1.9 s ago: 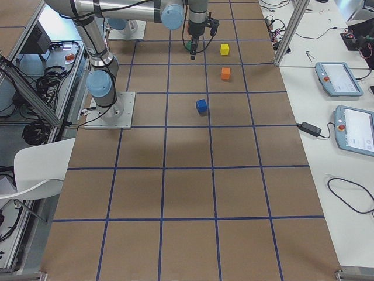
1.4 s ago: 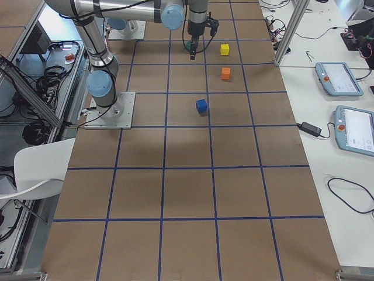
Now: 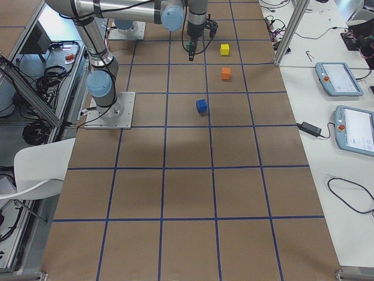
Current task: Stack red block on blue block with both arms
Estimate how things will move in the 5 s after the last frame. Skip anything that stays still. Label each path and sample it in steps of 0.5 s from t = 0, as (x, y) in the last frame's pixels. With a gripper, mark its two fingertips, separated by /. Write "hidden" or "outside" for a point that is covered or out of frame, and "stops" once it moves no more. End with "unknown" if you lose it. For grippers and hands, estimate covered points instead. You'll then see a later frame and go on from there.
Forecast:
robot's left gripper: (195, 4)/(197, 12) (189, 18)/(191, 25) (190, 24)/(192, 31) (193, 26)/(194, 30) (204, 30)/(204, 34) (206, 47)/(206, 51) (206, 57)/(205, 61) (210, 45)/(210, 53) (211, 18)/(211, 26) outside outside
robot's right gripper: (193, 50)/(191, 61) (192, 50)/(190, 61) (192, 51)/(189, 62) (192, 51)/(190, 62) (192, 51)/(189, 62) (191, 52)/(189, 63) (191, 52)/(189, 63) (192, 52)/(189, 63) (196, 53)/(194, 63) (199, 53)/(197, 63) (207, 53)/(206, 64)

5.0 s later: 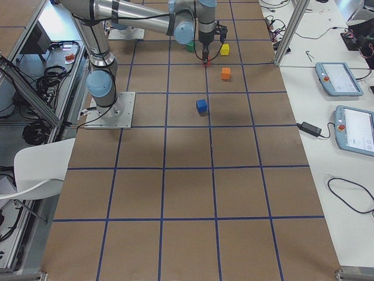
red block: (206, 60) (206, 60) (206, 60) (206, 60) (206, 60) (205, 60) (208, 58) (211, 56) (210, 65) (208, 78) (206, 90)
robot's right gripper: (207, 53)/(205, 64) (208, 50)/(210, 60) (208, 51)/(210, 61) (207, 53)/(208, 63) (206, 56)/(208, 66) (205, 58)/(206, 65) (205, 56)/(206, 62) (211, 51)/(211, 58) (213, 63)/(213, 70) (207, 80)/(208, 87) (205, 89)/(207, 97)

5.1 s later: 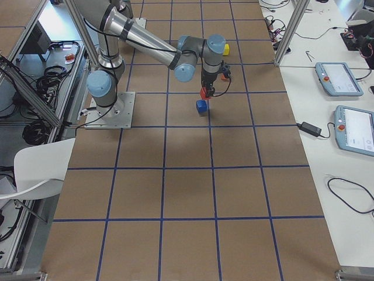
robot's right gripper: (205, 90)/(207, 97) (203, 92)/(206, 100) (201, 95)/(204, 102) (202, 96)/(204, 103) (202, 96)/(204, 103) (202, 93)/(205, 105) (202, 85)/(205, 97) (199, 64)/(201, 77) (201, 47)/(202, 58) (204, 43)/(204, 55) (201, 46)/(200, 57)

